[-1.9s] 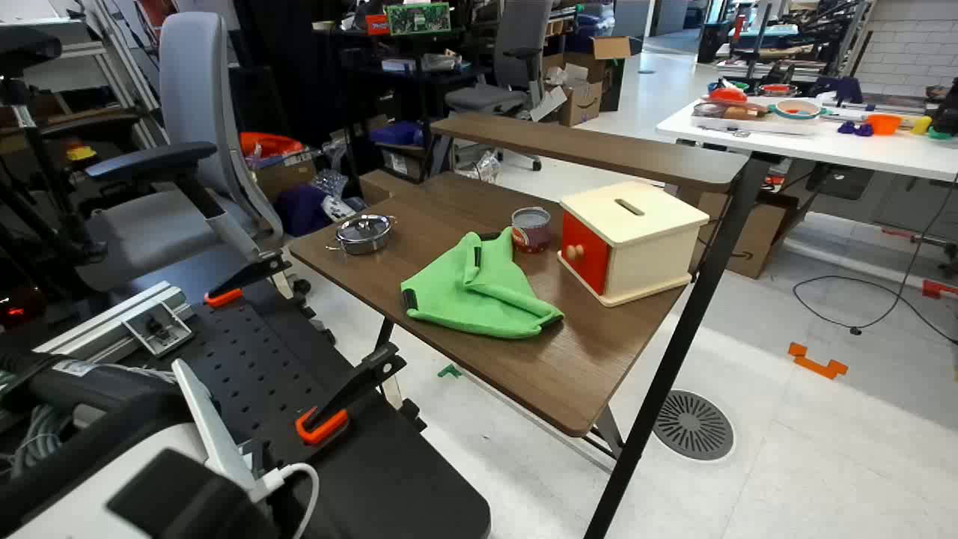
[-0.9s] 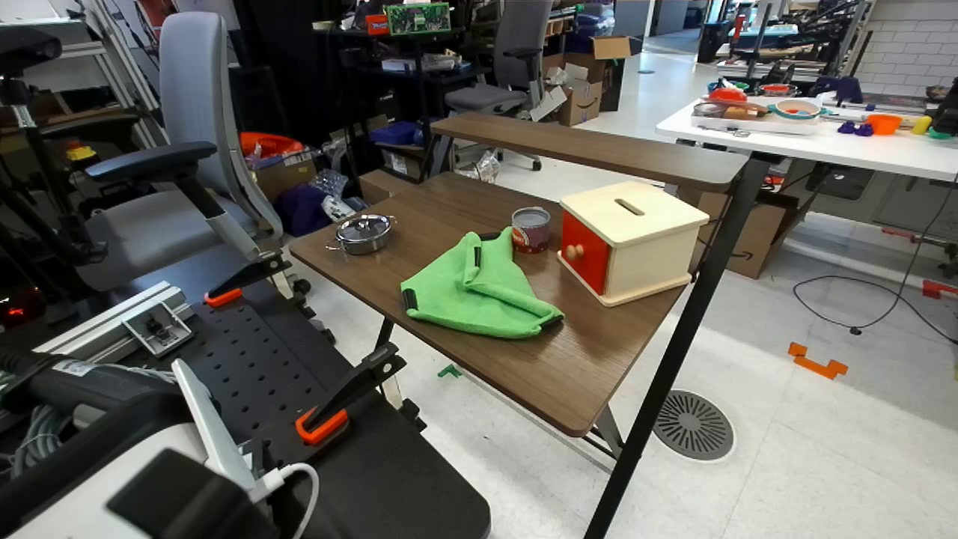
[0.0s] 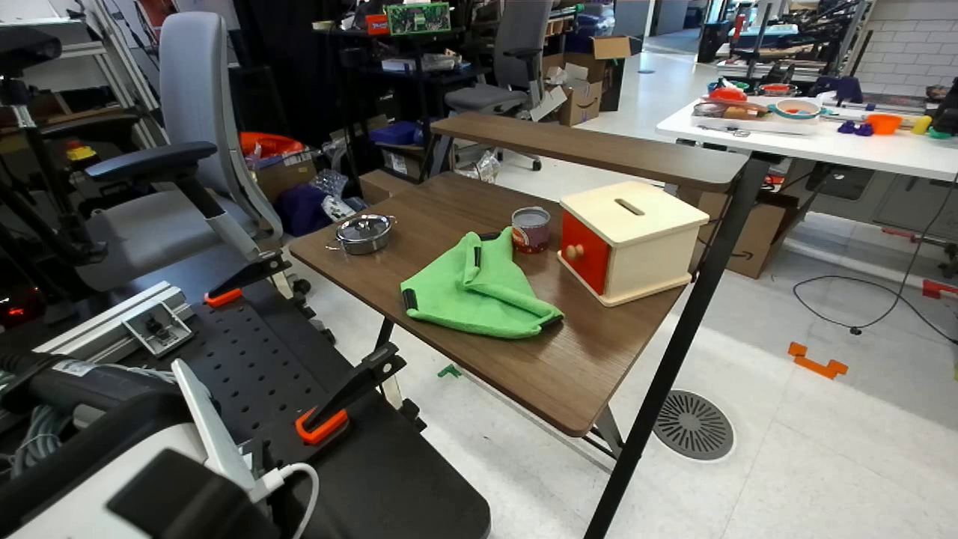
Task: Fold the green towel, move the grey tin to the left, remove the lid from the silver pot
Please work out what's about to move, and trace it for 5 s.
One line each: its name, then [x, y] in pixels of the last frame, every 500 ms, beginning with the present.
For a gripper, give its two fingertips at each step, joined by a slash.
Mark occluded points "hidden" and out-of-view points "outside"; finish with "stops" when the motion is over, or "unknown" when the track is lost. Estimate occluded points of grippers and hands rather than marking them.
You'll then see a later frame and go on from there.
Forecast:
green towel: [477, 290] [477, 290] [477, 290] [477, 290] [477, 290] [477, 290] [478, 287] [477, 272] [472, 255] [462, 224] [464, 224]
gripper: outside [353, 67]/[345, 45] [420, 135]/[415, 109] [457, 181]/[455, 154] [479, 219]/[477, 193] [495, 232]/[495, 207] [492, 247]/[492, 226] [487, 235]/[486, 229] [475, 219]/[475, 218] [463, 168]/[463, 167] [471, 166]/[471, 165]

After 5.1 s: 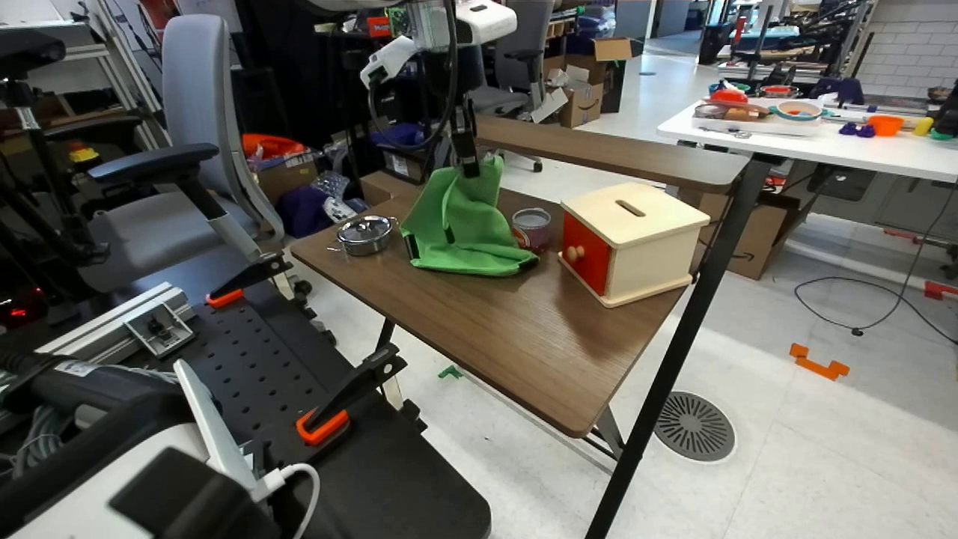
green towel: [464, 225] [468, 258] [472, 287] [473, 295] stops
grey tin with red label: [531, 229] [531, 229] [531, 229] [531, 229] [531, 229] [531, 229] [531, 229] [531, 229] [530, 228] [506, 212] [460, 197]
gripper: [473, 174]/[473, 173] [485, 258]/[485, 256] [495, 309]/[495, 301] [489, 285]/[488, 262] [503, 217]/[497, 195] [521, 214]/[512, 193] [541, 221]/[531, 202] [539, 226]/[528, 205] [537, 234]/[529, 217] [527, 223]/[521, 206] [463, 195]/[456, 180]

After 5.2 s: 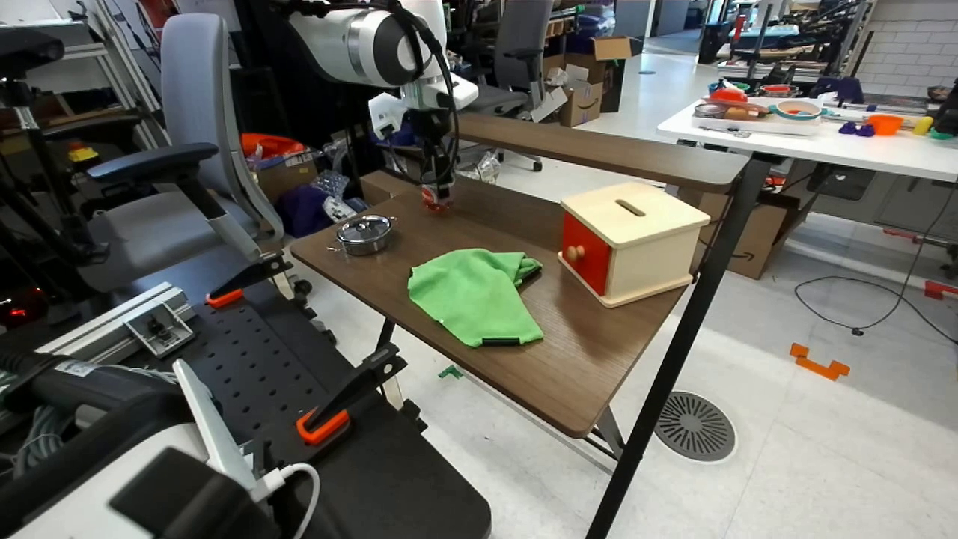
silver pot lid: [364, 228] [364, 228] [364, 228] [364, 228] [364, 228] [364, 228] [364, 228] [364, 228] [364, 228] [365, 228] [375, 210]
gripper: [445, 196]/[438, 181] [432, 208]/[424, 190] [422, 202]/[412, 183] [401, 180]/[392, 162] [377, 218]/[370, 200] [364, 249]/[356, 230] [358, 246]/[349, 227] [357, 237]/[347, 218] [365, 235]/[355, 216] [368, 232]/[363, 223] [367, 227]/[365, 223]

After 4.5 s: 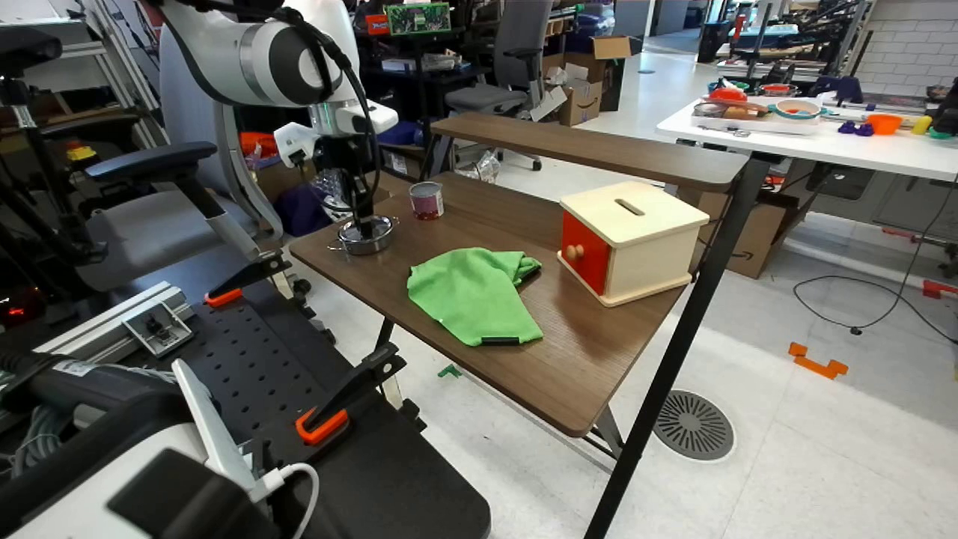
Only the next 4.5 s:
silver pot lid: [365, 228] [376, 209] [387, 190] [399, 173] [433, 181] [467, 190] [487, 201] [483, 217] [479, 226] [479, 226]
gripper: [368, 231]/[363, 223] [368, 226]/[365, 222] [369, 199]/[366, 195] [399, 171]/[396, 166] [450, 150]/[448, 146] [484, 175]/[482, 171] [486, 207]/[485, 202] [482, 218]/[480, 213] [478, 226]/[476, 220] [470, 210]/[466, 194]

